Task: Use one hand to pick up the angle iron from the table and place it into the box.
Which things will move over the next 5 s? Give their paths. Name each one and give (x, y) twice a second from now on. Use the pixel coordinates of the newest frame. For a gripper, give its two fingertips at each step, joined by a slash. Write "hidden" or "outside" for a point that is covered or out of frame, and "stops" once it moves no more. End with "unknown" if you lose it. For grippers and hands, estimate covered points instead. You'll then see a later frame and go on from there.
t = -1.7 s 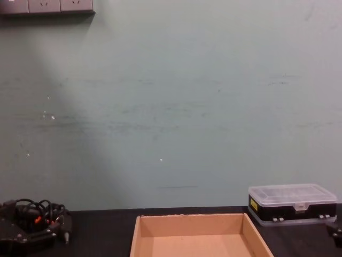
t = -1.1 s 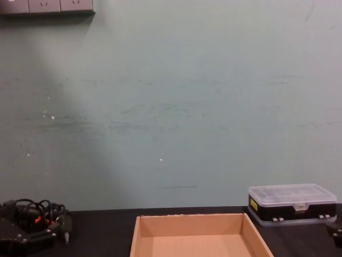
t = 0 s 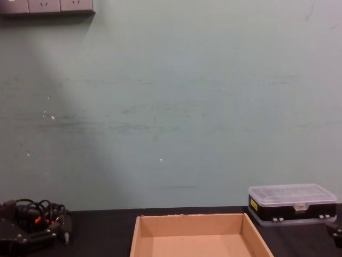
robot's right gripper: (330, 229)/outside (327, 222)/outside (327, 172)/outside (307, 166)/outside (292, 221)/(325, 195) outside outside outside outside outside outside

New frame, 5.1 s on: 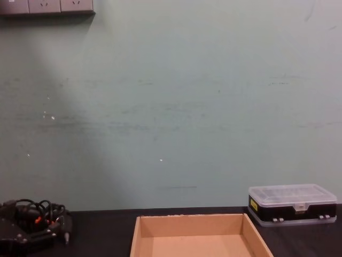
silver angle iron bracket: hidden hidden hidden (278, 254) (260, 222) (244, 201) (236, 220) (234, 234) hidden hidden hidden
robot's right gripper: outside outside outside outside/(285, 254) (271, 188)/(275, 184) (242, 201)/(246, 197) (235, 220)/(238, 216) (232, 233)/(236, 229) (230, 242)/(236, 235) (222, 250)/(240, 229) (223, 223)/(250, 197)

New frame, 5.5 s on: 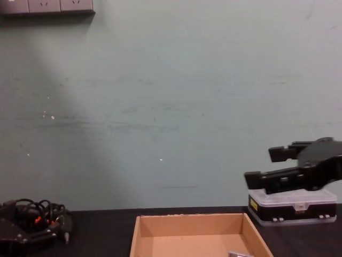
robot's right gripper: (249, 182)/(272, 156) (297, 247)/(299, 205) outside outside outside outside outside outside outside outside outside

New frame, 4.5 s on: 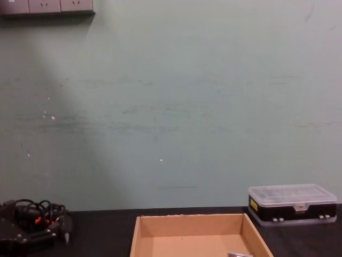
silver angle iron bracket: hidden hidden (249, 235) (231, 219) (215, 216) (209, 226) (216, 237) (226, 247) (229, 244) stops
robot's right gripper: outside outside (264, 230)/(265, 224) (246, 202)/(248, 198) (224, 212)/(227, 207) (218, 225)/(220, 221) (220, 226)/(222, 221) (213, 237)/(224, 216) (208, 243)/(226, 210) (208, 222)/(229, 192) (213, 176)/(238, 148)

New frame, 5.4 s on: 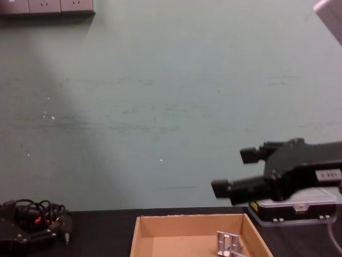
robot's right gripper: (217, 190)/(243, 157) outside/(244, 236) outside outside outside outside outside outside outside outside (187, 206)/(203, 189)

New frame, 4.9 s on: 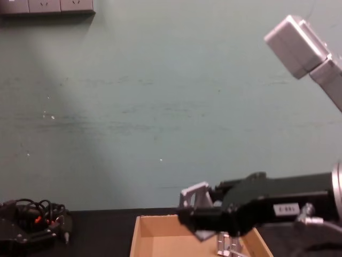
silver angle iron bracket: (199, 210) (207, 193) (198, 208) (188, 224) (180, 236) hidden (174, 253) stops
robot's right gripper: (181, 218)/(197, 201) (193, 197)/(208, 183) (177, 218)/(191, 203) (169, 237)/(183, 222) (167, 245)/(181, 230) (163, 253)/(181, 231) outside/(187, 225) (167, 222)/(196, 194) (232, 186)/(264, 163) (273, 199)/(309, 179) (271, 199)/(307, 178)

